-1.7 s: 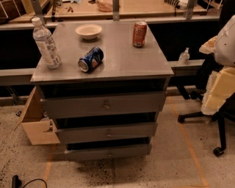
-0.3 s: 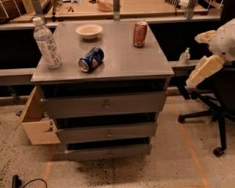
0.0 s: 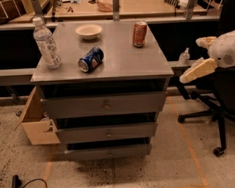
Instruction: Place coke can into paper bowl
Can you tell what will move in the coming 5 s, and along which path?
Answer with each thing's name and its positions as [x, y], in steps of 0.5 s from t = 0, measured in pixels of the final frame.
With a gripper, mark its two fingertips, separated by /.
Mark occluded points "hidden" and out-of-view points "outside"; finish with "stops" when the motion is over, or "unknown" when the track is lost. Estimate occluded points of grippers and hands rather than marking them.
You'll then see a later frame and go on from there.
red coke can: [140, 34] [140, 34] [140, 34] [140, 34] [140, 34] [140, 34] [140, 34] [140, 34] [139, 32] [136, 25] [126, 15]
robot gripper: [182, 80]/[198, 42] [172, 63]/[198, 36] [166, 56]/[196, 34] [160, 52]/[191, 31] [153, 43]/[183, 24] [144, 37]/[173, 18] [132, 34]/[159, 17] [128, 32]/[149, 21] [130, 28]/[142, 21] [128, 19]/[137, 14] [118, 10]/[128, 5]

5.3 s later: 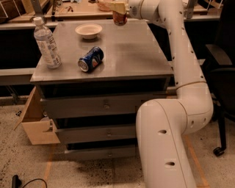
red coke can: [120, 11] [113, 17] [109, 18] [106, 17] [105, 14] [105, 13] [105, 12] [105, 15] [102, 16] [99, 17] [94, 17]
robot gripper: [111, 6]/[121, 1] [103, 10]/[113, 5] [99, 11]/[108, 6] [97, 10]/[106, 5] [96, 7]/[106, 3] [97, 5]/[106, 1] [97, 3]/[106, 0] [97, 6]/[106, 2] [94, 8]/[103, 4] [91, 8]/[100, 4] [86, 9]/[95, 5]

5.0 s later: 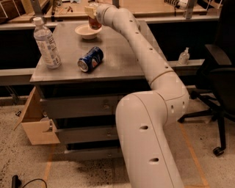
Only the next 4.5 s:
red coke can: [94, 17] [92, 13] [91, 12] [90, 12] [89, 11] [92, 26] [101, 41] stops
white paper bowl: [89, 32] [89, 32] [89, 32] [89, 32] [89, 32] [86, 30] [79, 27] stops
robot gripper: [86, 9]/[95, 5] [84, 6]/[93, 1] [82, 6]/[91, 1] [80, 5]/[91, 1] [78, 4]/[89, 0] [76, 6]/[92, 1] [71, 9]/[95, 1] [72, 3]/[95, 0] outside outside

